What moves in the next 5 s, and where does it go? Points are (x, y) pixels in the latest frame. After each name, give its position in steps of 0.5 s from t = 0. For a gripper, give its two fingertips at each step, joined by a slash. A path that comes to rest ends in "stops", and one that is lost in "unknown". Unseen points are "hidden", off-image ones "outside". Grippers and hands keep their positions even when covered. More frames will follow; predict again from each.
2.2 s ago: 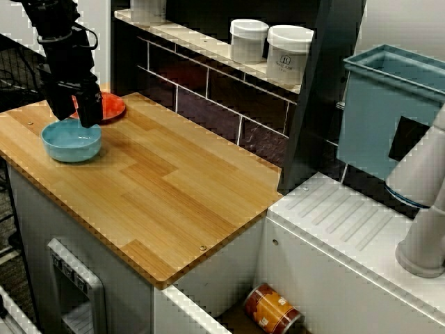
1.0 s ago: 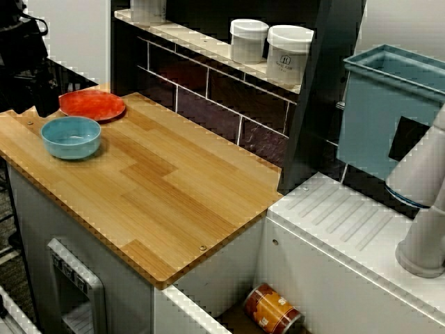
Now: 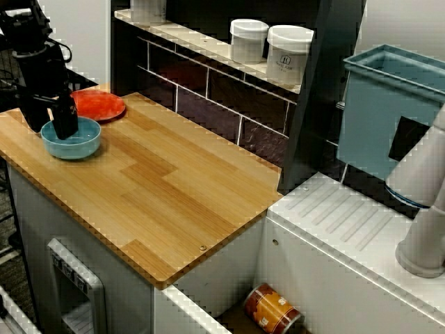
light blue bowl: (71, 138) (79, 143) (108, 159) (138, 185) (169, 212) (180, 222) stops
black robot gripper: (39, 129)/(65, 137) (49, 147)/(76, 154) (76, 166)/(105, 174) (102, 188)/(133, 199) (129, 209)/(161, 224) (132, 199)/(164, 214) (127, 178)/(157, 193) (141, 184)/(164, 197) (162, 198)/(175, 207) (166, 214)/(177, 219) (172, 228)/(185, 235)

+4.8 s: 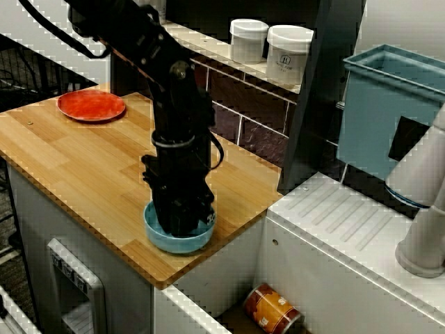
light blue bowl: (180, 223) (184, 217) (189, 202) (204, 183) (198, 173) (174, 164) (144, 148) (140, 145) stops
black robot gripper: (169, 230)/(181, 236) (175, 223)/(192, 233) (186, 206)/(203, 213) (200, 183)/(219, 190) (187, 177)/(206, 182) (158, 162)/(178, 169) (129, 136)/(149, 143) (105, 109)/(126, 115) (78, 79)/(99, 83) (76, 94)/(96, 97) (104, 117)/(124, 122)

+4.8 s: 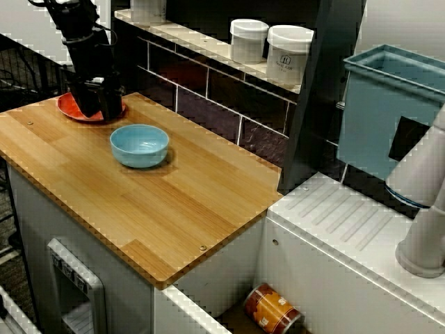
light blue bowl: (140, 145) (140, 146) (143, 150) (143, 150) (143, 150) (143, 150) (143, 150) (137, 155) (124, 164) (121, 164) (118, 165)
black robot gripper: (90, 115)/(111, 120) (120, 119)/(139, 126) (128, 128)/(147, 135) (125, 124)/(145, 130) (123, 127)/(142, 134) (126, 135)/(145, 143) (130, 147)/(149, 156) (121, 156)/(141, 164) (99, 161)/(117, 172) (85, 157)/(102, 168) (92, 159)/(109, 170)

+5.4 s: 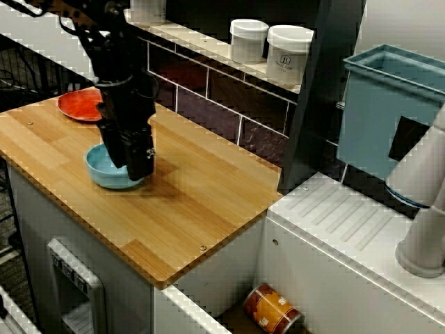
light blue bowl: (117, 165) (117, 165) (121, 165) (131, 180) (138, 199) (144, 216) (145, 220) stops
black robot gripper: (120, 166)/(138, 179) (128, 172)/(146, 185) (128, 173)/(140, 186) (136, 189)/(147, 202) (142, 209)/(153, 223) (146, 229)/(158, 242) (145, 223)/(166, 242) (139, 195)/(163, 217) (127, 177)/(150, 196) (120, 183)/(143, 203) (118, 192)/(136, 208)

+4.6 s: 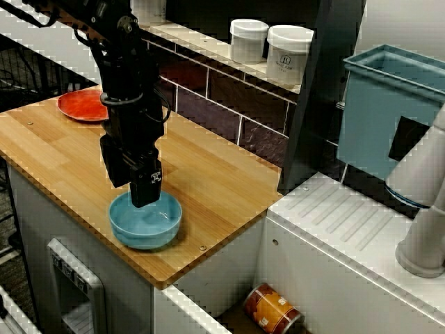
light blue bowl: (145, 220) (145, 220) (136, 208) (119, 183) (97, 150) (71, 126) (60, 118) (68, 133) stops
black robot gripper: (119, 186)/(142, 206) (117, 193)/(135, 208) (110, 188)/(121, 197) (94, 167)/(102, 174) (71, 140)/(79, 145) (44, 119)/(53, 124) (33, 113)/(41, 117) (33, 119)/(51, 121) (23, 114)/(43, 117) (12, 110)/(35, 113) (1, 106)/(27, 109)

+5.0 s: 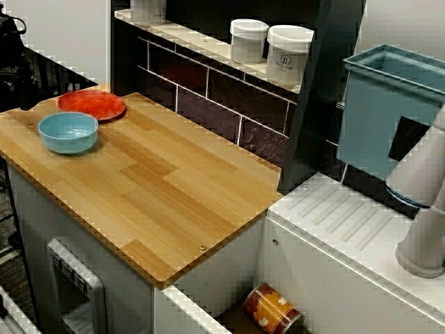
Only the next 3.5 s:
light blue bowl: (68, 133) (70, 133) (83, 141) (97, 151) (124, 168) (160, 192) (170, 201) (172, 202)
black robot gripper: (1, 106)/(27, 109) (21, 112)/(47, 117) (42, 120)/(68, 127) (52, 135)/(76, 143) (77, 151)/(99, 161) (111, 168)/(135, 182) (110, 160)/(134, 176) (104, 146)/(128, 162)

